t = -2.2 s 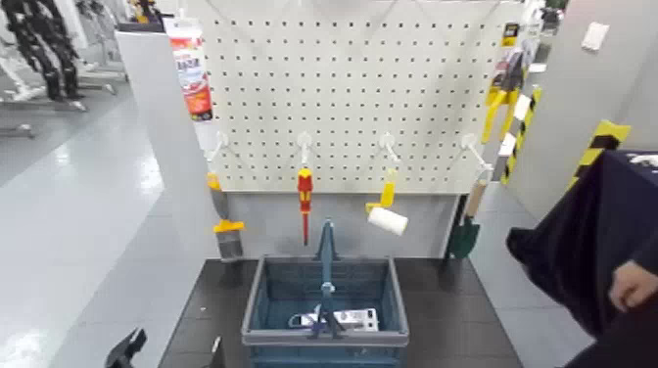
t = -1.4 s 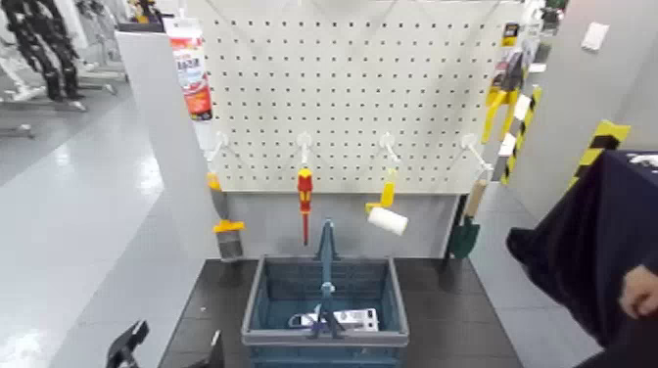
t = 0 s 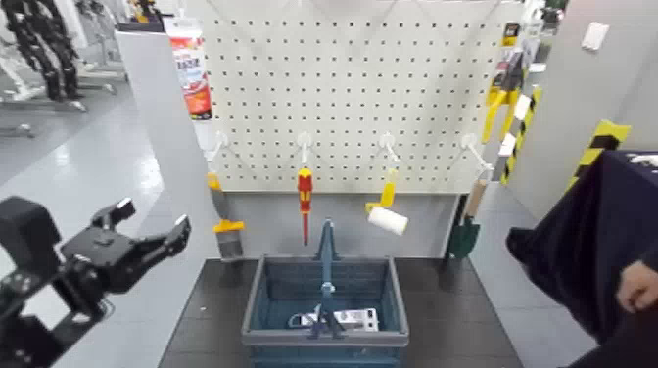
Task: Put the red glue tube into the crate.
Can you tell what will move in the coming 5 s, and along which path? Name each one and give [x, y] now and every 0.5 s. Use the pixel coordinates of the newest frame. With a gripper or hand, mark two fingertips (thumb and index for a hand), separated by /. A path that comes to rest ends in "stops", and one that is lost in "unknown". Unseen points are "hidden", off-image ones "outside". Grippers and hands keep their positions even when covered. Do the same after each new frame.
red and white glue tube: [193, 79] [193, 79] [193, 79] [193, 79] [193, 79] [193, 79] [196, 79] [199, 75] [210, 55] [236, 43] [257, 85]
left gripper: [130, 206]/[185, 222] [122, 169]/[174, 186] [114, 132]/[163, 149] [131, 114]/[173, 132] [157, 101]/[191, 120] [182, 91]/[214, 111] [183, 84]/[220, 98] [190, 74]/[213, 82] [204, 52]/[223, 60] [229, 39]/[250, 47] [251, 79]/[271, 87]

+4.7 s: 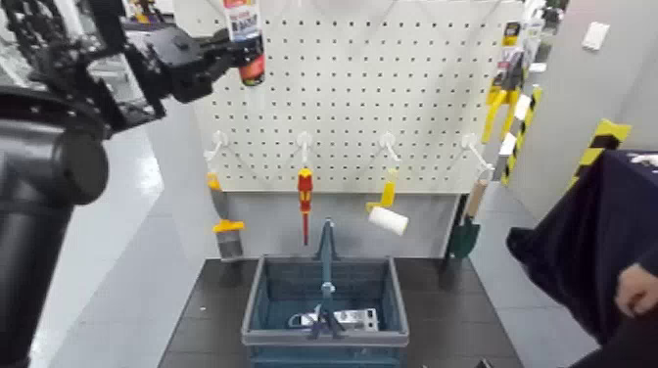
red and white glue tube: [247, 43] [264, 112] [281, 181] [295, 243] [292, 270] [285, 282] [279, 295] [271, 306] [261, 306] [270, 301] [273, 299]
left gripper: [241, 38]/[261, 46] [259, 107]/[277, 115] [277, 176]/[293, 183] [291, 237]/[306, 243] [288, 261]/[304, 267] [284, 263]/[304, 273] [281, 265]/[304, 280] [275, 264]/[302, 282] [254, 257]/[290, 278] [192, 280]/[250, 298] [163, 303]/[231, 318]
human hand: [634, 309]/[630, 317] [634, 309]/[630, 316] [634, 308]/[630, 315] [633, 307]/[629, 315] [632, 307]/[628, 315] [633, 308]/[629, 315] [634, 309]/[630, 316] [634, 309]/[630, 317] [634, 309]/[630, 317] [634, 309]/[630, 317] [622, 304]/[618, 312]

